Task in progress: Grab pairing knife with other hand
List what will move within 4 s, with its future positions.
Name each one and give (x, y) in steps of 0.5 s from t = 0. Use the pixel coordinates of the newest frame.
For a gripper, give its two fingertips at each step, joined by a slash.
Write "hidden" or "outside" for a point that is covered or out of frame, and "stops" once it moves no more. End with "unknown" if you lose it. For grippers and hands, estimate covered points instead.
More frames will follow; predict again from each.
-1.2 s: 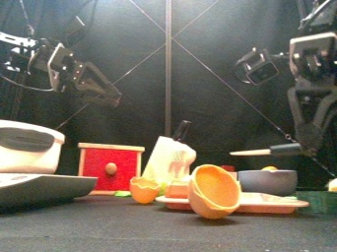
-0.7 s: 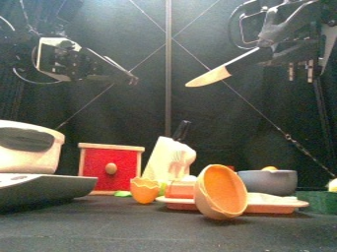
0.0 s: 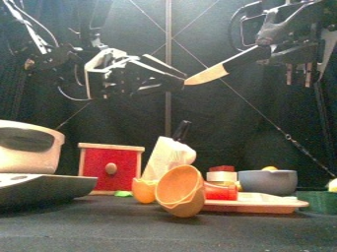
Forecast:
paring knife with black handle: (228, 67) (228, 73) (227, 74) (227, 77) (227, 79) (227, 82) (225, 87) (221, 96) (215, 107)
large orange eggshell bowl: (181, 191) (175, 191) (200, 191) (202, 191) (203, 191) (201, 191) (185, 191) (186, 191) (198, 191)
left gripper: (183, 87)/(187, 77) (187, 89)/(189, 84) (187, 89)/(190, 81) (189, 95)/(190, 87) (191, 100)/(191, 92) (193, 104)/(191, 97) (192, 107)/(190, 101) (187, 115)/(187, 109) (179, 126)/(182, 121)
right gripper: (257, 43)/(261, 62) (257, 50)/(260, 68) (256, 51)/(259, 69) (256, 53)/(259, 71) (256, 55)/(258, 73) (255, 58)/(258, 80) (251, 66)/(257, 105) (250, 72)/(255, 112) (251, 77)/(253, 107)

